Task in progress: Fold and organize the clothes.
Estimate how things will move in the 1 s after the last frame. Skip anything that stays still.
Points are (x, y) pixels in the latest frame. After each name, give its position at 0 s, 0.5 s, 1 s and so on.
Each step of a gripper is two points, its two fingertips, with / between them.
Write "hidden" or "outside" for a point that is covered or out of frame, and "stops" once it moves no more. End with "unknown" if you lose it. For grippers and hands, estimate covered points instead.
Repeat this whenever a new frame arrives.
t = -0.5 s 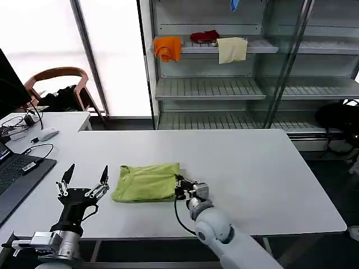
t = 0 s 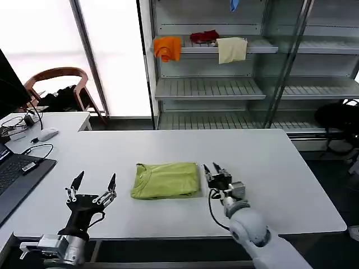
robot's left gripper: (87, 171)/(114, 173) (78, 190)/(105, 190) (71, 191)/(98, 190)
robot's right gripper: (198, 165)/(216, 160) (250, 167)/(274, 165) (265, 172)/(291, 170)

